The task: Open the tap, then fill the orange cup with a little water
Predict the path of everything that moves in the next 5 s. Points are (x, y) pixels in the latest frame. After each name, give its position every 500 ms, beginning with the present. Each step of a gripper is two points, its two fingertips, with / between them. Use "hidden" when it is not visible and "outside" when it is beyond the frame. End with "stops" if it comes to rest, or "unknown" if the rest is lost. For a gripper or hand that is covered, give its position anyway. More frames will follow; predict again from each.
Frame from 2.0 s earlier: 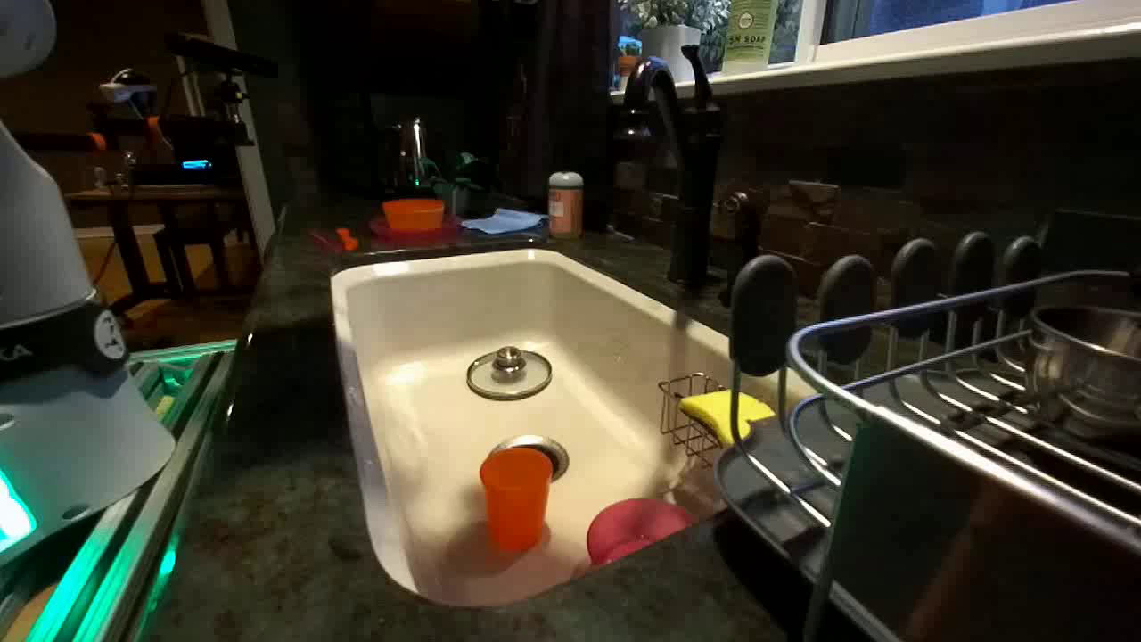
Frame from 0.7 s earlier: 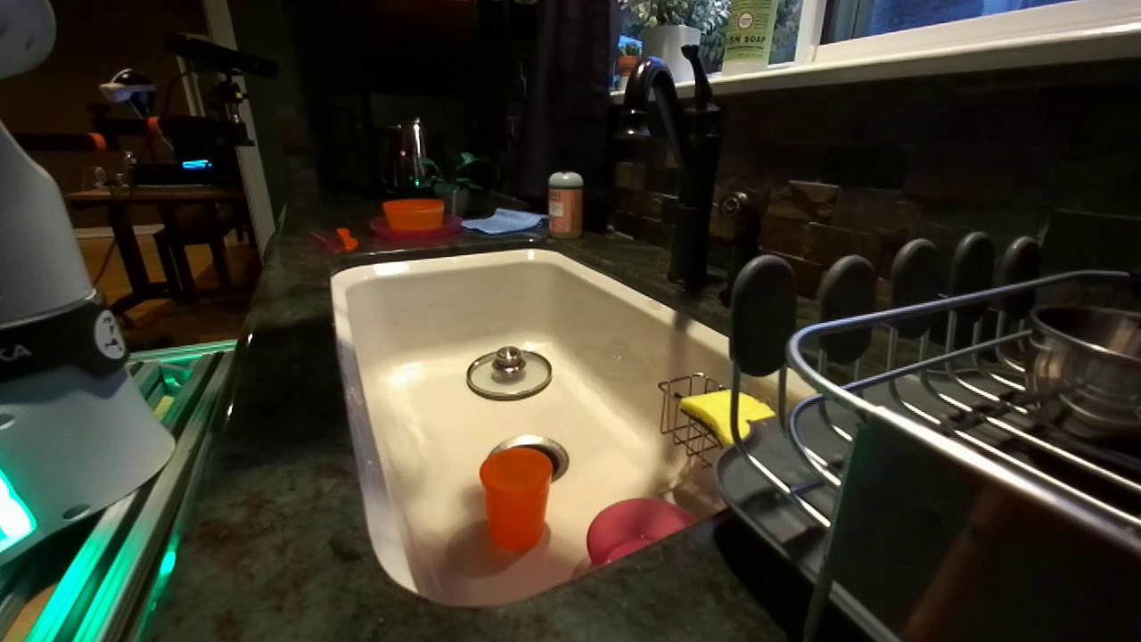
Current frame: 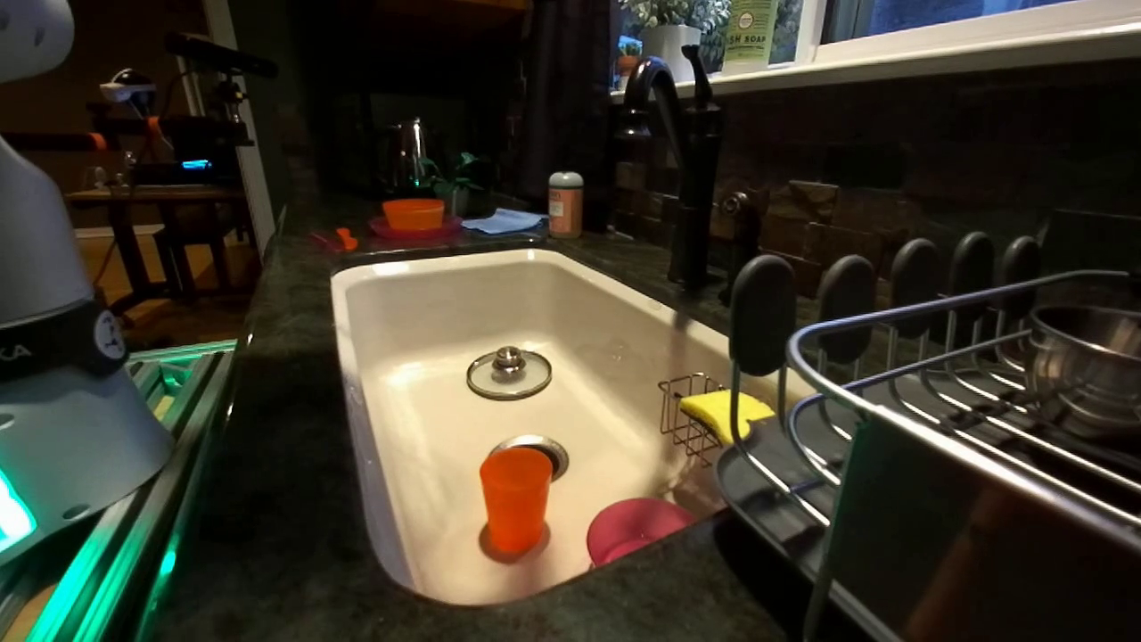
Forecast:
gripper: outside/(549, 1) outside outside (676, 16)/outside (676, 11)/outside (685, 29)/outside (689, 50)/(665, 10) (696, 59)/(672, 12) (699, 62)/(679, 9) (691, 65)/(676, 8) (684, 73)/(672, 15)

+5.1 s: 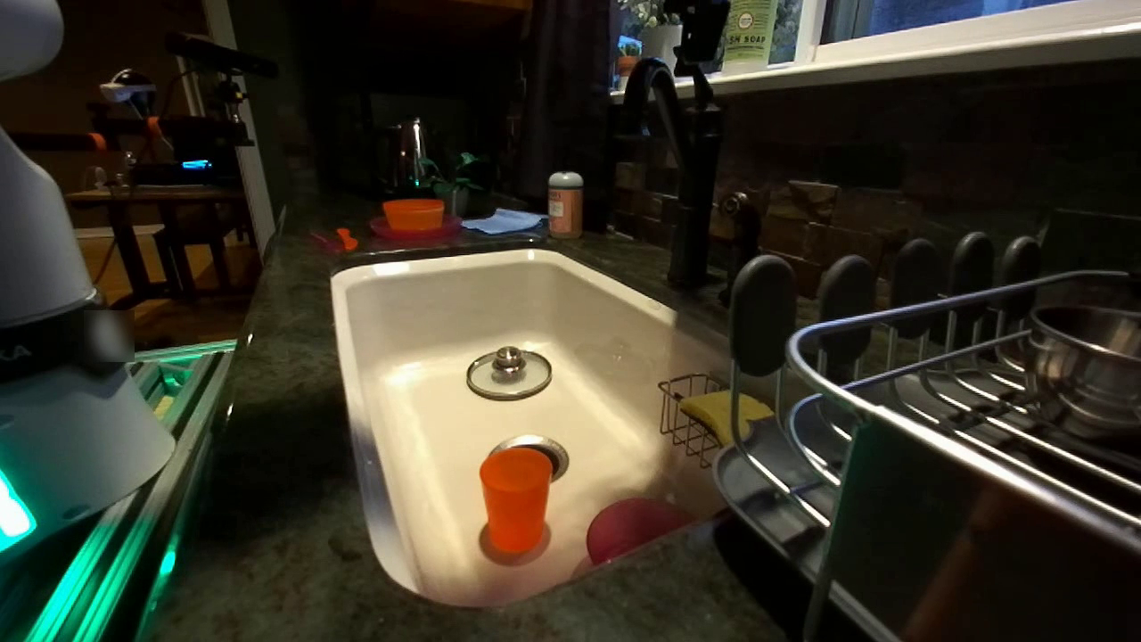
gripper: (683, 76)/(672, 18) (681, 74)/(671, 15) (683, 66)/(673, 6) (685, 64)/(672, 4) (688, 62)/(671, 3) (691, 57)/outside (694, 52)/outside (698, 43)/outside (690, 65)/(678, 6) (672, 69)/(663, 9) (676, 58)/outside

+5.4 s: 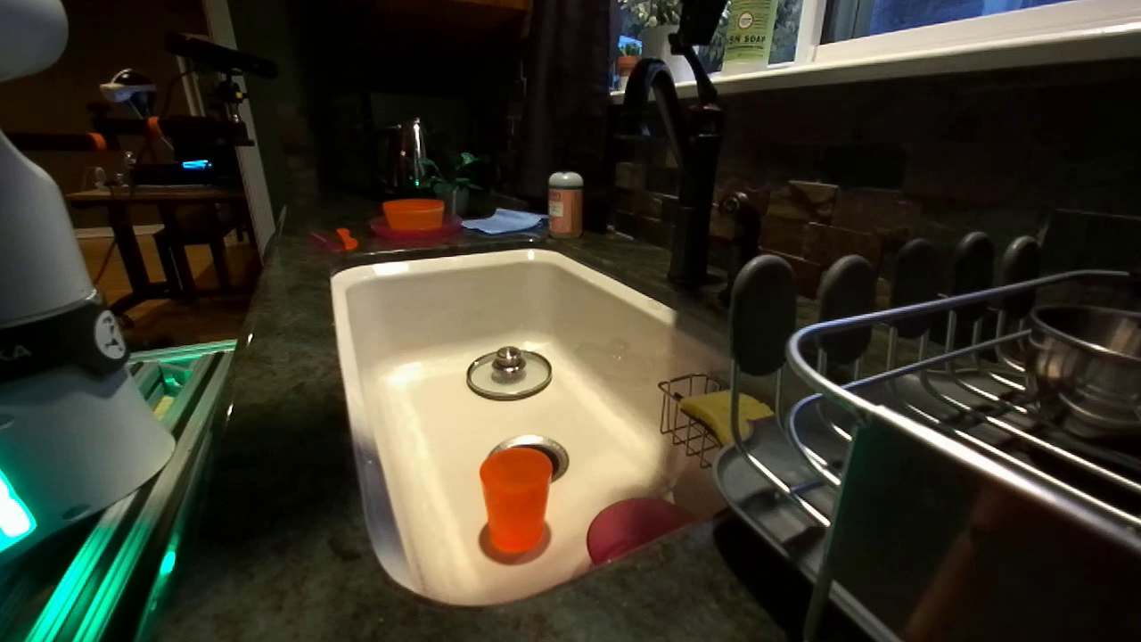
gripper: (679, 54)/outside (682, 51)/outside (687, 49)/outside (686, 62)/(679, 2) (681, 51)/(668, 1) (638, 17)/outside (609, 26)/(599, 23) (608, 26)/(599, 24) (564, 92)/(567, 86) (517, 148)/(532, 142) (513, 176)/(527, 177)

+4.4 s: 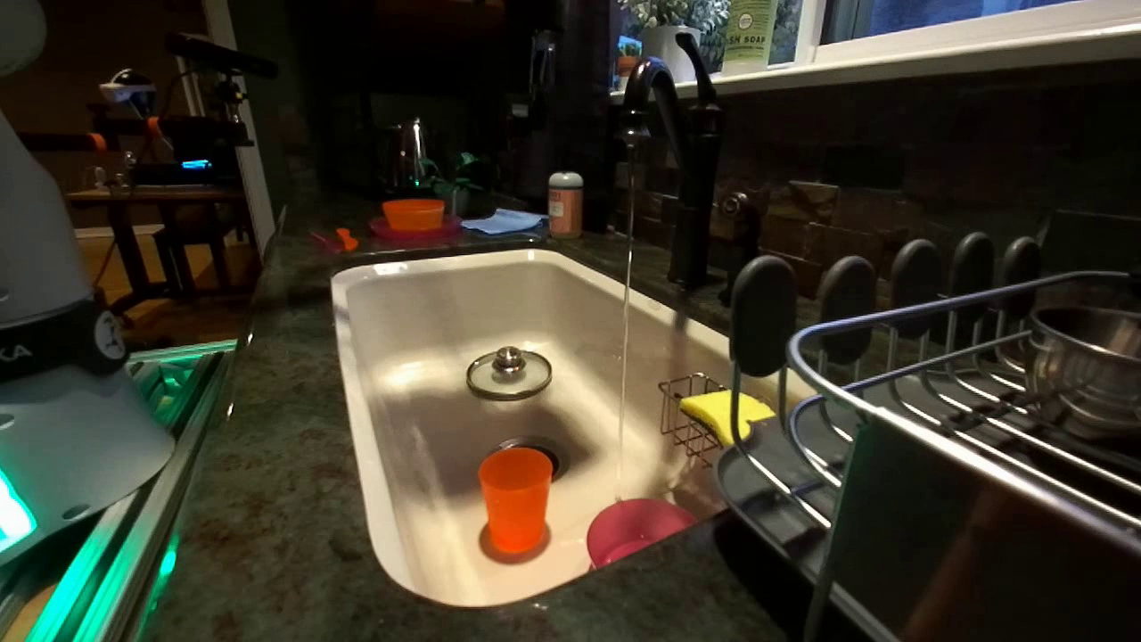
gripper: (524, 139)/(538, 132) (509, 175)/(524, 175) (515, 176)/(528, 177) (511, 179)/(526, 180) (466, 214)/(487, 219) (484, 266)/(498, 263) (515, 295)/(522, 283) (500, 320)/(514, 301) (482, 360)/(500, 338) (470, 391)/(487, 369) (490, 408)/(502, 382)

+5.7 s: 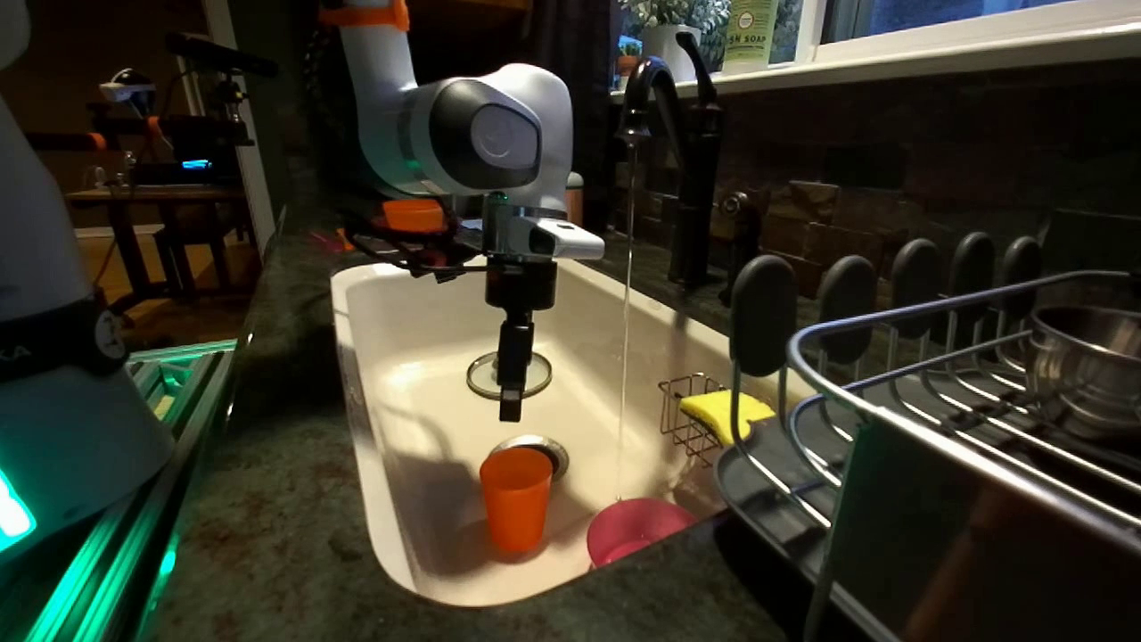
gripper: (511, 418)/(515, 392) (519, 427)/(522, 396) (534, 433)/(529, 399) (501, 430)/(508, 398) (492, 408)/(500, 379) (483, 410)/(495, 385) (495, 423)/(502, 396) (509, 432)/(512, 404) (497, 438)/(493, 412) (512, 441)/(490, 420) (520, 438)/(490, 420)

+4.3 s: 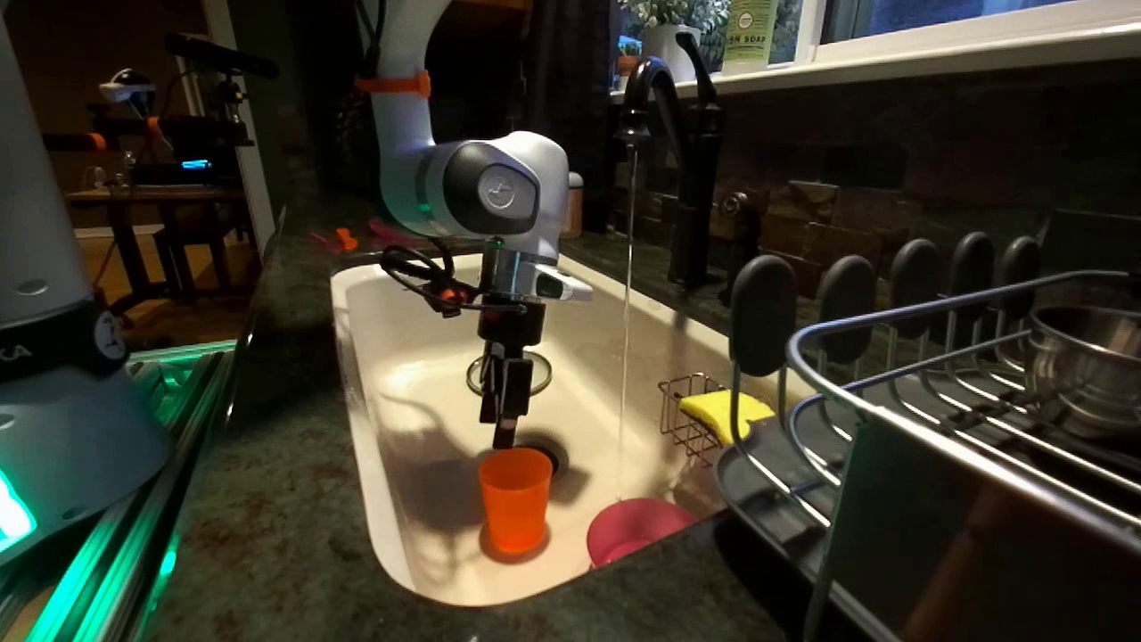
orange plastic cup: (515, 499) (515, 499) (515, 499) (515, 499) (518, 496) (517, 492) (526, 482) (551, 462) (574, 445) (585, 435) (589, 435)
gripper: (503, 445)/(488, 421) (520, 436)/(491, 418) (521, 440)/(491, 421) (520, 448)/(491, 427) (514, 458)/(493, 441) (503, 460)/(500, 457) (506, 458)/(504, 457) (540, 437)/(538, 436) (557, 424)/(555, 423) (569, 413)/(566, 413) (572, 413)/(569, 413)

